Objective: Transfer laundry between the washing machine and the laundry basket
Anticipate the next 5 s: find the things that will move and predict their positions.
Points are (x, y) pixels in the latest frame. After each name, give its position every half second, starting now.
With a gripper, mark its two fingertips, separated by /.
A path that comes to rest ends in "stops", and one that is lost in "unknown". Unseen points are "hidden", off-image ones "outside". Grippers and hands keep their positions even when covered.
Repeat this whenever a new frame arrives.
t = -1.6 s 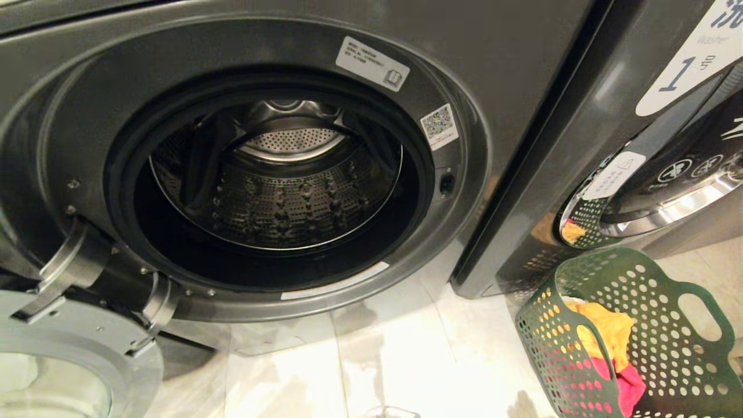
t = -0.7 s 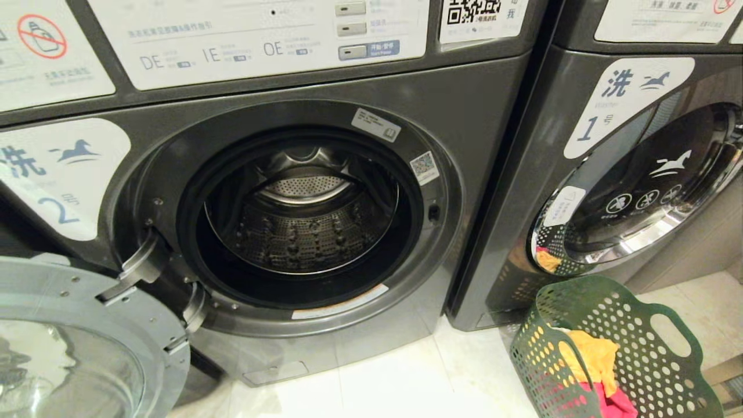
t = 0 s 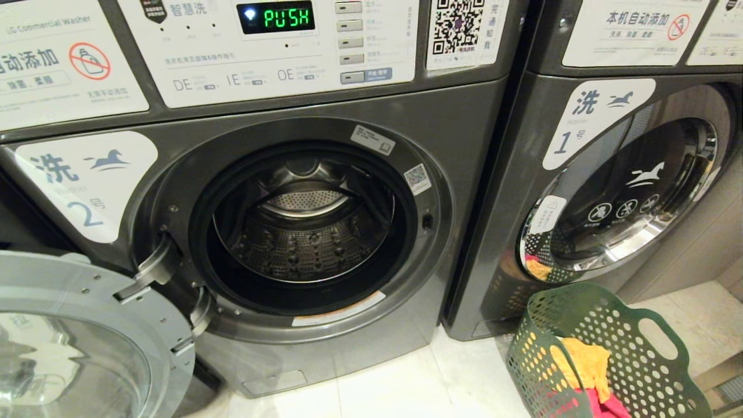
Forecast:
round glass washing machine door: (77, 346) (95, 328) (114, 309) (128, 280) (134, 253) (135, 250) (133, 254) (129, 260) (128, 264) (134, 278) (143, 287)

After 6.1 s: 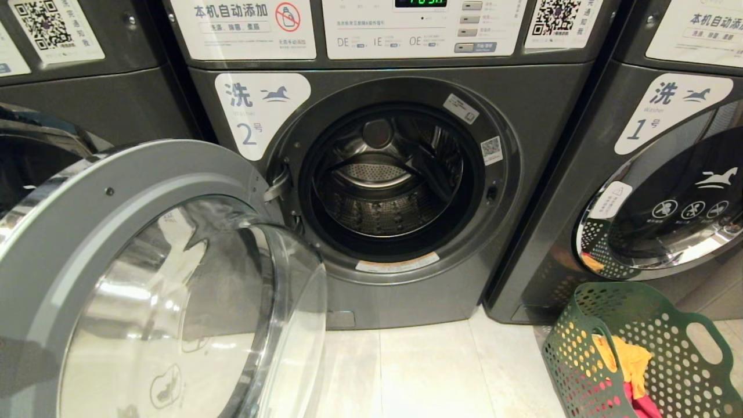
round glass washing machine door: (163, 296) (154, 292) (150, 292) (187, 295) (309, 285) (393, 246) (394, 195) (391, 190) stops
robot's left gripper: outside (15, 141)/(18, 141) outside (32, 217)/(35, 217) (174, 251)/(176, 252) (315, 119)/(317, 119) (175, 129)/(178, 130) outside outside outside outside
robot's right gripper: outside outside outside outside outside outside outside (713, 335)/(716, 334) (576, 275)/(578, 274) (527, 230)/(529, 229) (500, 207)/(502, 206)

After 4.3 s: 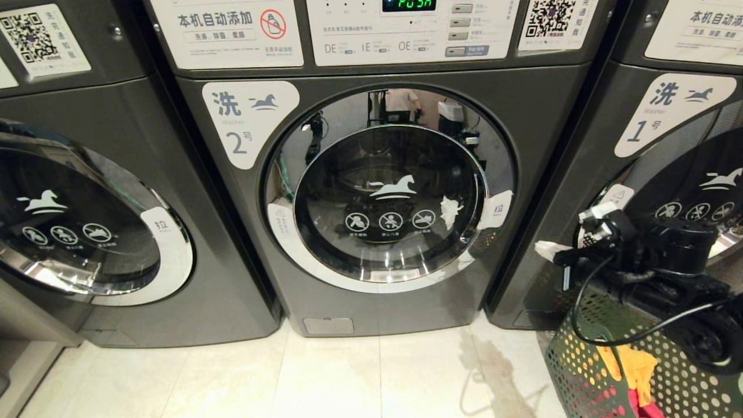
robot's right gripper: (539, 241)/(541, 241) (508, 216)/(509, 216) (491, 204)/(492, 203) (493, 200)/(494, 200) (529, 256)/(531, 255) (655, 390)/(657, 389) outside outside outside outside outside

